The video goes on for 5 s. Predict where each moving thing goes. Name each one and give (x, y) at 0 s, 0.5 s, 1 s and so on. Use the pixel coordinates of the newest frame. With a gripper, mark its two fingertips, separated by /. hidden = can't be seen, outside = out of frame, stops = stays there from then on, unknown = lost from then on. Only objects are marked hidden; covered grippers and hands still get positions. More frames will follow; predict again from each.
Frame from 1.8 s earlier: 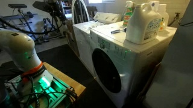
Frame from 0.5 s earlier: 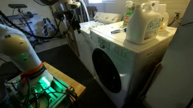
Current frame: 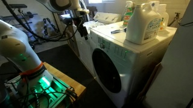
gripper: (87, 40)/(83, 37) (94, 42)/(89, 40) (100, 44)/(95, 41) (101, 43)/(96, 41) (102, 45)/(97, 43) (104, 46)/(99, 44) (104, 46)/(99, 45) (103, 47)/(100, 46) (103, 48)/(100, 46) stops

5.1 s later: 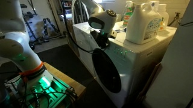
gripper: (102, 49)/(100, 45) (102, 49)/(100, 45) (106, 48)/(101, 42) (106, 52)/(100, 48) (108, 54)/(102, 51) (110, 54)/(109, 53) (112, 56)/(112, 56) (112, 56)/(112, 56) (114, 56)/(114, 56) (114, 57)/(114, 57) (114, 58)/(113, 58)

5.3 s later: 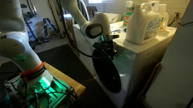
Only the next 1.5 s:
gripper: (113, 59)/(112, 59) (108, 55)/(106, 55) (107, 43)/(101, 42) (103, 35)/(96, 34)

